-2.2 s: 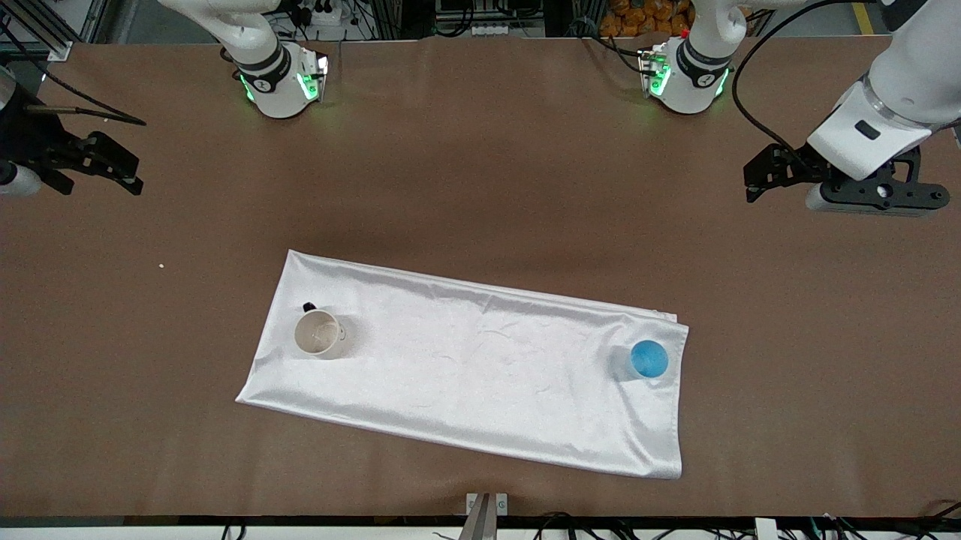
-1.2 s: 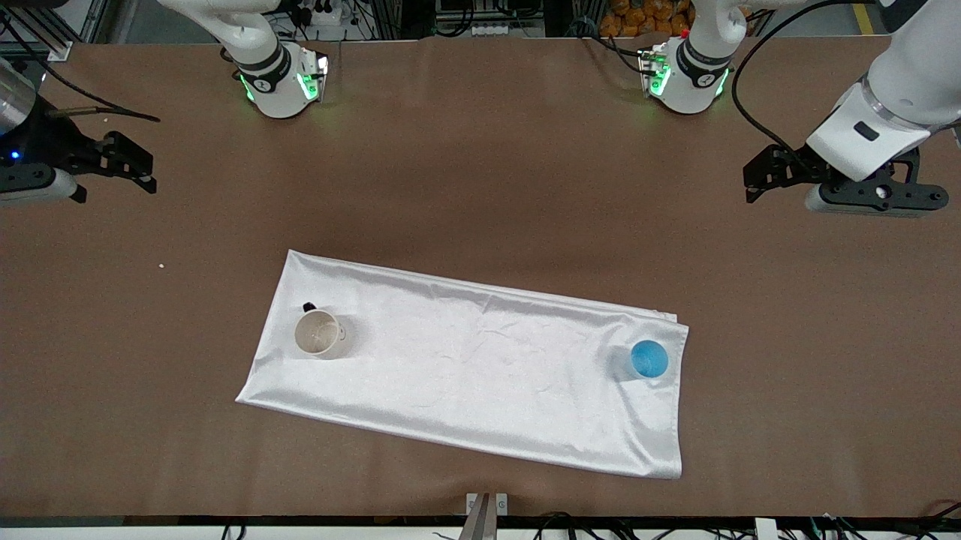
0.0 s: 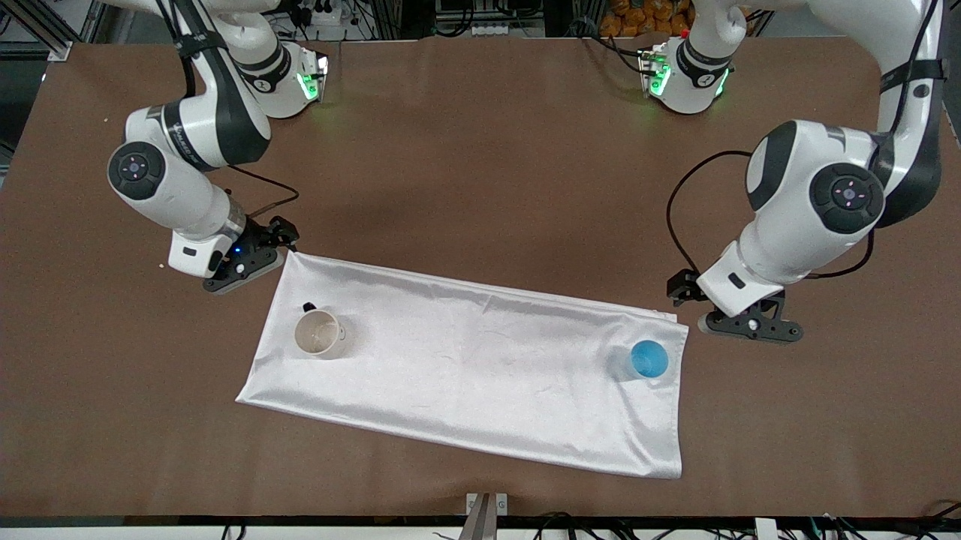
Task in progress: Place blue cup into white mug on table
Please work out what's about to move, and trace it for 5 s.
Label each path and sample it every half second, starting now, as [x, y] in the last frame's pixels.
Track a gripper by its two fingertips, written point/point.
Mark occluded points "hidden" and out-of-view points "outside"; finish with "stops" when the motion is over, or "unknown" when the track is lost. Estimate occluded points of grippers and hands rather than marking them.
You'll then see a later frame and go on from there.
white mug: [318, 333] [318, 333] [318, 333] [318, 333] [321, 338] [332, 339] [358, 326] [422, 277] [468, 235] [484, 222] [495, 212]
blue cup: [646, 360] [646, 360] [646, 360] hidden hidden hidden hidden hidden hidden [682, 272] [683, 273]
robot's left gripper: [676, 304]/[729, 311] [652, 338]/[700, 346] [619, 343]/[665, 354] [609, 355]/[652, 366] [607, 354]/[648, 365] [624, 360]/[632, 362] [628, 362]/[630, 362] [641, 359]/[643, 359] [657, 323]/[660, 323] [666, 274]/[669, 274] [667, 267]/[670, 268]
robot's right gripper: [250, 270]/[291, 249] [266, 292]/[305, 271] [275, 303]/[312, 283] [284, 313]/[321, 292] [299, 326]/[319, 314] [311, 324]/[316, 322] [352, 306]/[357, 305] [430, 248]/[435, 248] [469, 211]/[474, 211] [487, 197]/[492, 198] [496, 194]/[500, 194]

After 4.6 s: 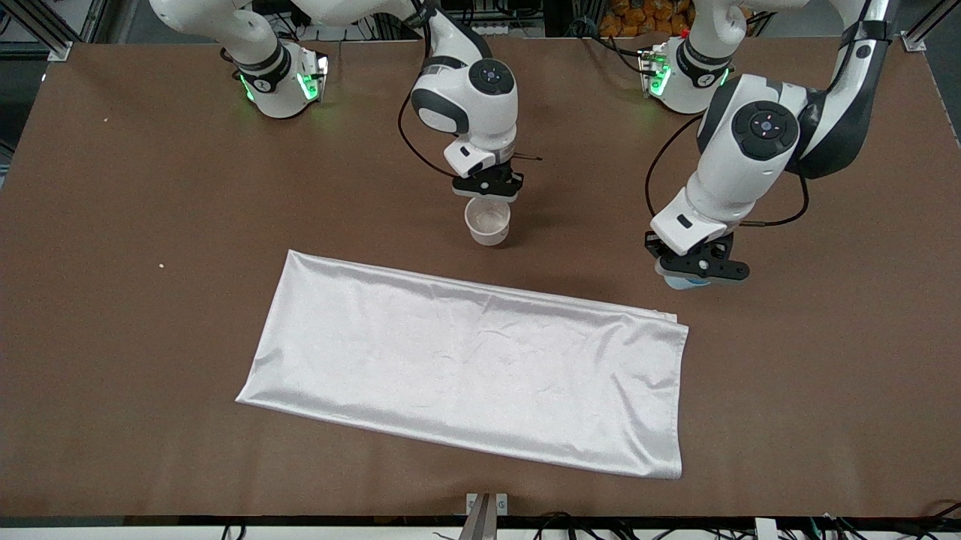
blue cup: [682, 272] [683, 273] [674, 273] [648, 265] [590, 233] [529, 203] [510, 203] [505, 208] stops
robot's left gripper: [667, 268]/[670, 269] [666, 268]/[669, 269] [657, 270]/[660, 271] [632, 262]/[635, 263] [569, 228]/[571, 229] [506, 193]/[508, 194] [494, 200]/[496, 200] [491, 201]/[493, 202] [474, 205]/[494, 208] [483, 204]/[528, 206] [545, 177]/[601, 175]
robot's right gripper: [489, 199]/[493, 200] [498, 190]/[503, 191] [489, 183]/[515, 189] [483, 179]/[522, 192] [399, 256]/[443, 264] [291, 318]/[336, 314] [216, 299]/[267, 291] [130, 248]/[189, 237] [76, 214]/[138, 201] [76, 203]/[138, 190] [78, 208]/[141, 200]

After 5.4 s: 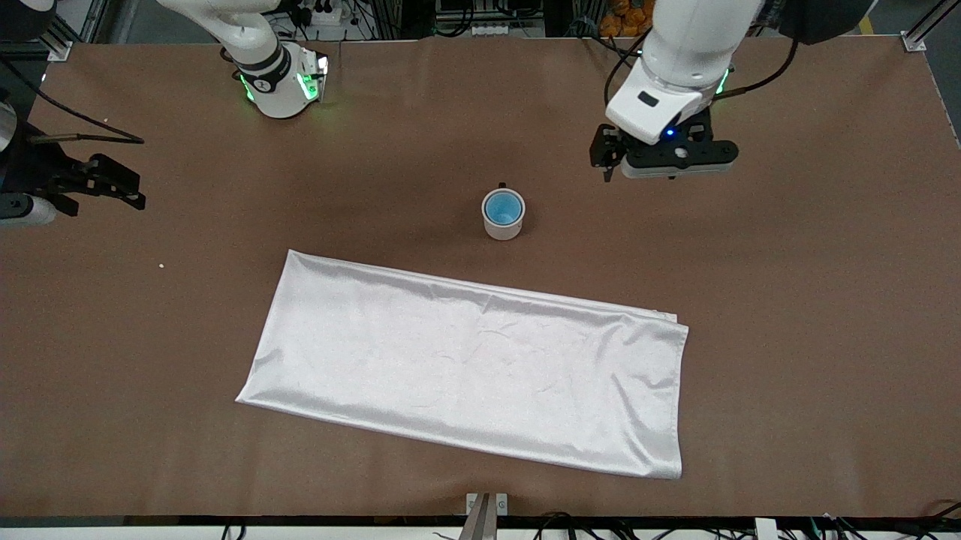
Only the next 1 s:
robot's left gripper: [608, 179]/[667, 175] [685, 202]/[745, 201] [723, 209]/[784, 211]

